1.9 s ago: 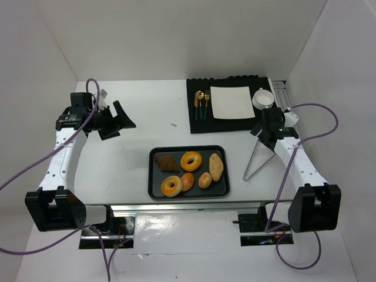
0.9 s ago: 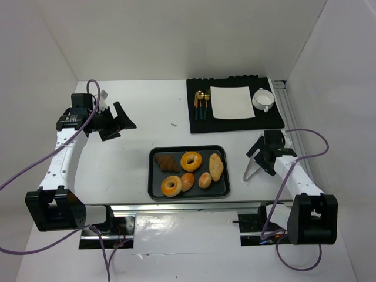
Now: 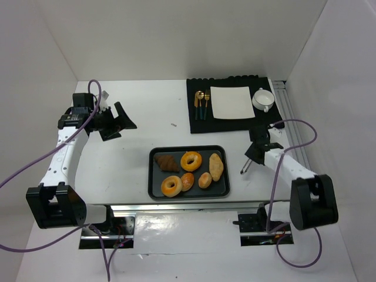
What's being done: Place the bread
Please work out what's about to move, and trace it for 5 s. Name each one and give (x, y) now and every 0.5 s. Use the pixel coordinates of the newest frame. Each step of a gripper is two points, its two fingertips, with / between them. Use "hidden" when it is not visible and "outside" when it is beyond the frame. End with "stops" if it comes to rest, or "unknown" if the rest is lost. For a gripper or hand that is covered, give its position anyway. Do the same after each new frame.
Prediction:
metal tongs: (254, 152) (237, 146) (216, 165) (212, 166) (211, 164) (217, 147) (234, 120) (240, 108) (232, 102) (196, 152) (185, 166)
orange glazed bagel: (191, 161) (191, 161) (191, 161) (191, 161) (190, 158) (195, 139) (223, 111) (233, 98) stops
robot's right gripper: (251, 155)/(255, 158) (228, 149)/(233, 150) (213, 168)/(221, 168) (208, 168)/(218, 168) (209, 169)/(216, 169) (216, 144)/(220, 145) (237, 112)/(241, 114) (237, 107)/(244, 111) (232, 98)/(242, 102) (187, 166)/(198, 159) (184, 172)/(194, 164)

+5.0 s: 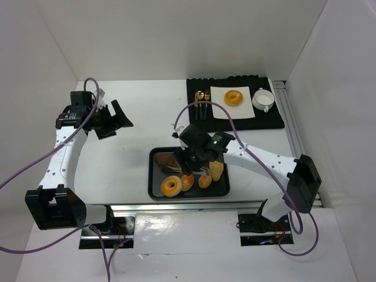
metal tongs: (185, 166) (182, 166) (206, 131) (222, 112) (225, 107) (228, 111) (232, 141) (227, 171) (226, 173) (227, 151) (246, 118)
brown croissant: (167, 162) (167, 160) (196, 116) (216, 101) (219, 100) stops
pale oblong bread: (216, 167) (216, 167) (216, 167) (216, 167) (216, 167) (216, 167) (216, 167) (216, 167) (216, 166) (219, 143) hidden
robot's right gripper: (184, 172)/(194, 164) (182, 170)/(190, 163) (205, 133)/(215, 130) (223, 110)/(232, 111) (222, 108)/(234, 110) (225, 110)/(237, 111) (224, 158)/(237, 158) (224, 177)/(237, 178) (225, 179)/(233, 179) (223, 151)/(231, 151) (250, 114)/(257, 117)

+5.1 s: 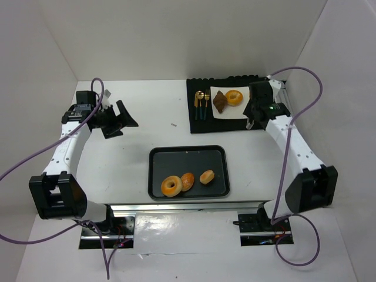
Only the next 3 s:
metal tongs: (250, 111) (247, 111) (246, 109) (209, 118) (182, 118) (173, 116) (172, 116)
robot's right gripper: (250, 112)/(256, 114) (245, 112)/(252, 116) (242, 109)/(252, 113) (207, 117)/(219, 118) (175, 118)/(185, 116) (165, 114)/(181, 112) (198, 115)/(217, 115)

